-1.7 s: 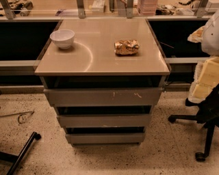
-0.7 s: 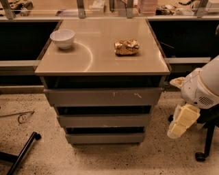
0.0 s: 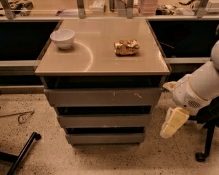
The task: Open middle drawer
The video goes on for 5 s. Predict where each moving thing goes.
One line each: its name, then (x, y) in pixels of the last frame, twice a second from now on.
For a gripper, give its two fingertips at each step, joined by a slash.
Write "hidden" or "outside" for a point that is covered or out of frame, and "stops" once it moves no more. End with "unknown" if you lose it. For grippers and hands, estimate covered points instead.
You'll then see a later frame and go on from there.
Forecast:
robot gripper: (164, 86)/(165, 136) (154, 92)/(153, 138) (149, 99)/(148, 143) (146, 106)/(147, 149) (143, 113)/(145, 156) (140, 114)/(143, 157) (132, 119)/(136, 159) (131, 118)/(135, 157) (129, 115)/(131, 152) (128, 112)/(129, 149) (126, 110)/(127, 146)

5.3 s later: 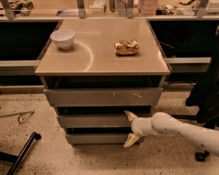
gray drawer: (104, 107) (104, 107) (104, 107) (104, 107) (104, 108) (104, 108) (104, 109) (104, 110) (104, 111) (104, 112) (104, 115)
robot gripper: (125, 111)/(126, 146) (124, 112)/(125, 146) (121, 112)/(123, 144) (119, 110)/(121, 142) (119, 111)/(121, 143) (120, 112)/(122, 144) (120, 113)/(122, 145) (120, 113)/(122, 145) (121, 114)/(122, 147) (122, 116)/(123, 149) (120, 119)/(122, 152)

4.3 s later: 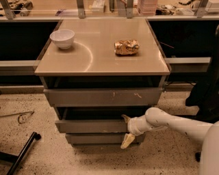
gray drawer: (104, 112) (104, 114) (104, 116) (104, 118) (104, 121) (104, 124) (104, 128) (104, 129) (104, 131) (104, 134) (104, 138)
robot gripper: (122, 116)/(123, 148) (120, 118)/(122, 151) (119, 121)/(122, 154) (118, 124)/(122, 158) (119, 129)/(123, 164) (122, 132)/(125, 170) (122, 137)/(125, 174) (123, 138)/(125, 174) (123, 141)/(125, 174) (124, 145)/(126, 174) (124, 150)/(126, 174)

